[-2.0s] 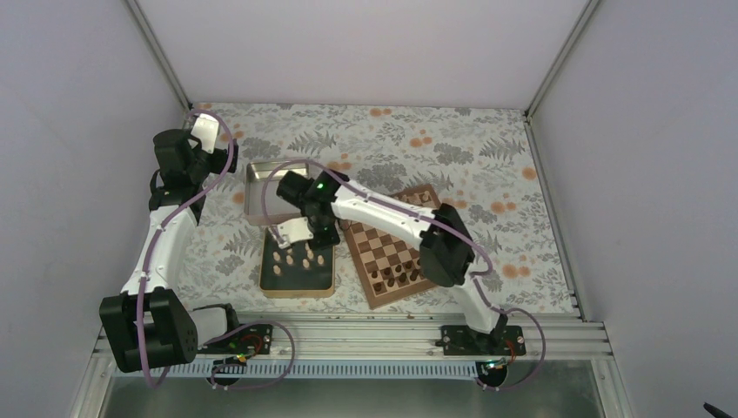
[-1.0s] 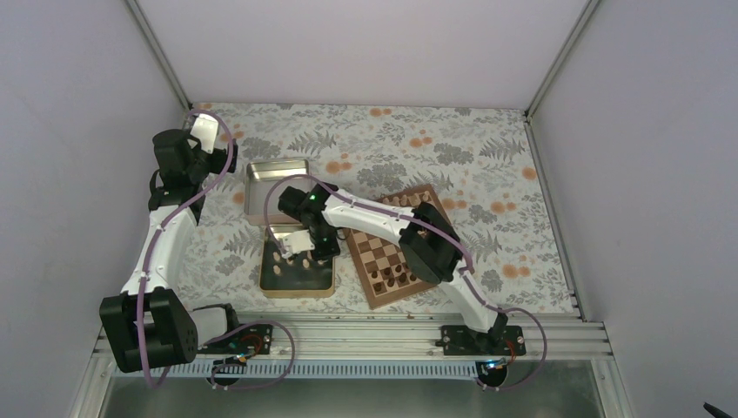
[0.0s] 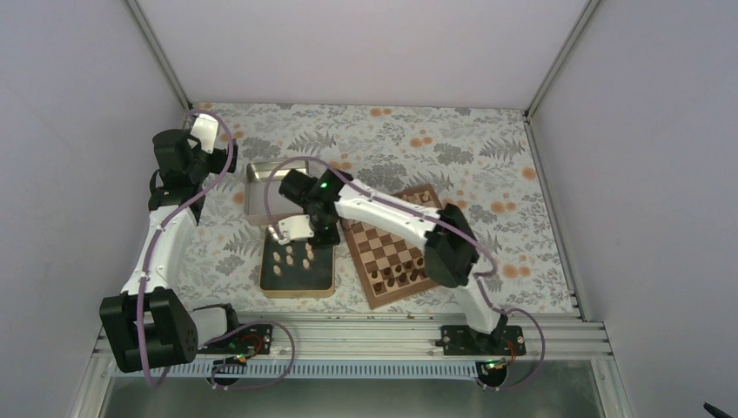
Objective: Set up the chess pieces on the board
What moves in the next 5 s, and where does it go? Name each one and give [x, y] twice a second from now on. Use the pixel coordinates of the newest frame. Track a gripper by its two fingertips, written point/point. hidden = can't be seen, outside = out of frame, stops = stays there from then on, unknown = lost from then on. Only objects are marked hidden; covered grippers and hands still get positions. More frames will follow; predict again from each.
robot's right gripper: [318, 243]/[318, 240] [363, 225]/[363, 222] [359, 229]/[359, 226] [355, 226]/[355, 223] [356, 225]/[357, 222] [357, 226]/[357, 222] [355, 223]/[356, 218] [316, 233]/[315, 226] [307, 263]/[306, 257] stops

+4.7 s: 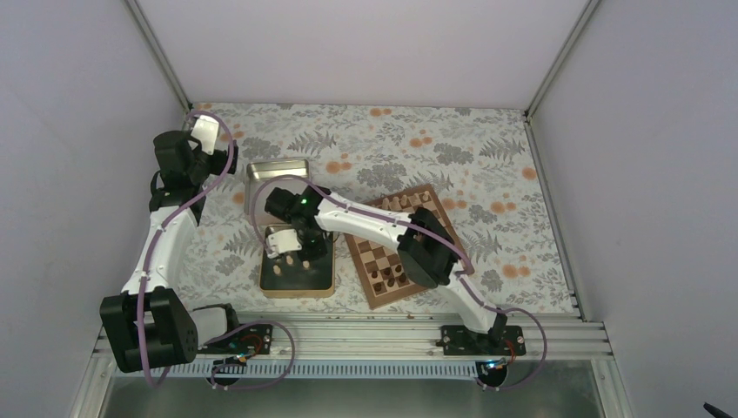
light wooden pawn: [306, 263] [306, 263] hidden hidden hidden hidden hidden hidden hidden hidden [367, 223]
robot's right gripper: [309, 257]/[307, 251] [309, 264]/[308, 257] [305, 264]/[304, 260] [305, 258]/[305, 256] [351, 212]/[351, 209] [374, 223]/[375, 221] [368, 220]/[368, 218] [367, 220]/[368, 217] [367, 222]/[368, 219] [367, 222]/[368, 216] [313, 227]/[313, 220]

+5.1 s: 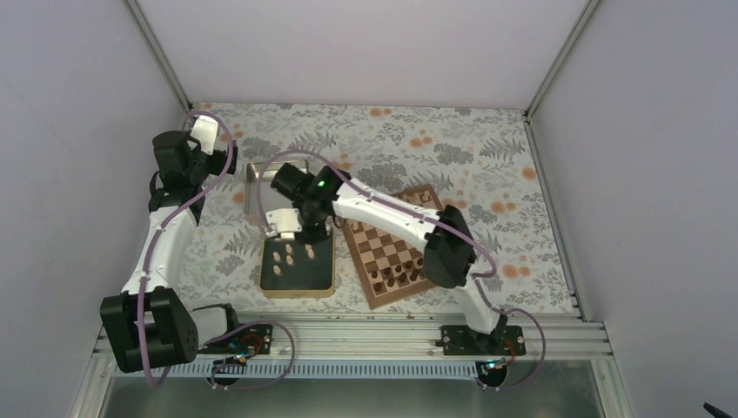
light wooden pawn: [289, 260] [289, 260] hidden hidden hidden hidden hidden hidden hidden hidden [378, 221]
robot's right gripper: [303, 239]/[302, 232] [288, 253]/[287, 248] [288, 262]/[287, 254] [289, 261]/[288, 254] [289, 258]/[289, 256] [320, 217]/[320, 215] [382, 212]/[383, 210] [379, 212]/[380, 211] [378, 214]/[379, 212] stops

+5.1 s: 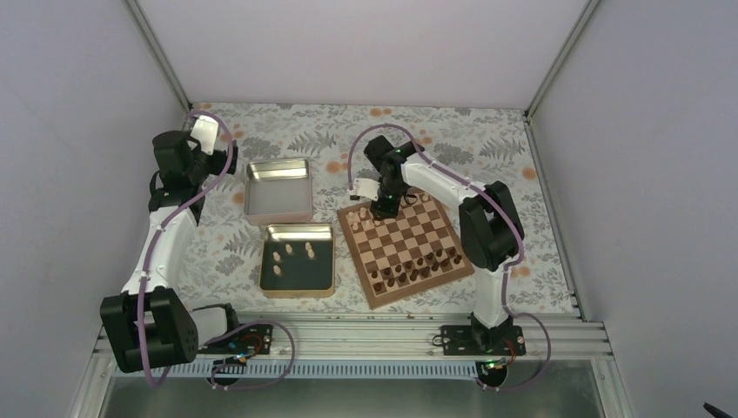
robot's right gripper: [378, 219]/[379, 212] [344, 216]/[344, 208] [309, 250]/[308, 243] [311, 254]/[311, 247] [312, 254]/[312, 249] [314, 246]/[313, 243] [373, 212]/[373, 210] [389, 213]/[389, 211] stops

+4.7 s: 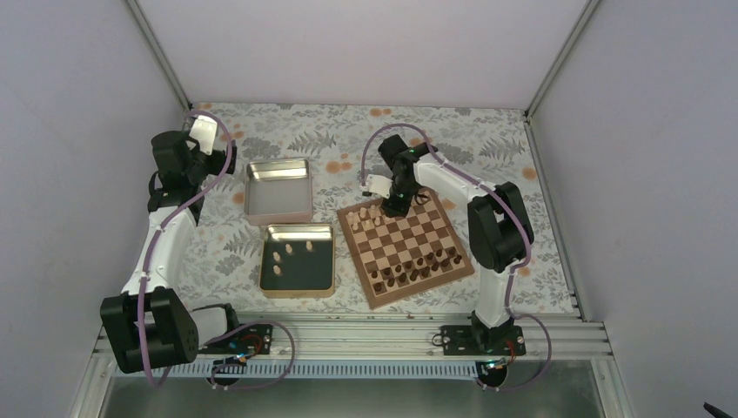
robot's right gripper: [389, 215]/[391, 209] [385, 214]/[387, 207] [317, 234]/[316, 224] [307, 247]/[306, 238] [307, 243]/[306, 234] [309, 245]/[308, 240] [316, 237]/[315, 234] [394, 204]/[395, 201] [407, 208]/[408, 206] [402, 206]/[403, 204] [401, 210]/[401, 208]

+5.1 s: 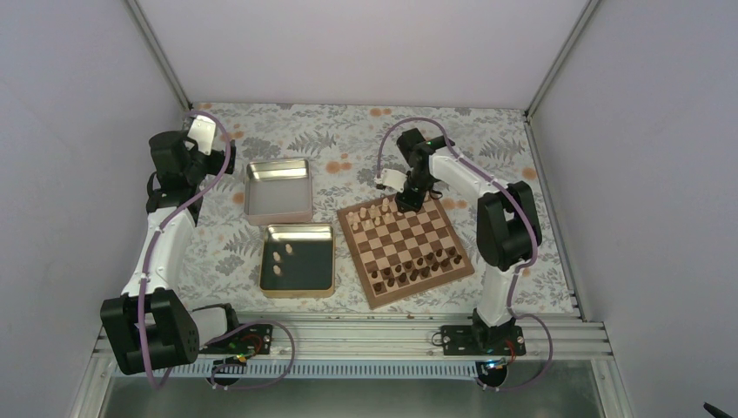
robot's right gripper: [401, 211]/[401, 209] [400, 213]/[401, 208] [398, 215]/[400, 209] [325, 217]/[325, 207] [285, 261]/[283, 251] [275, 268]/[273, 257] [277, 271]/[274, 261] [277, 271]/[274, 263] [276, 271]/[274, 264] [278, 271]/[277, 268] [291, 248]/[291, 245]

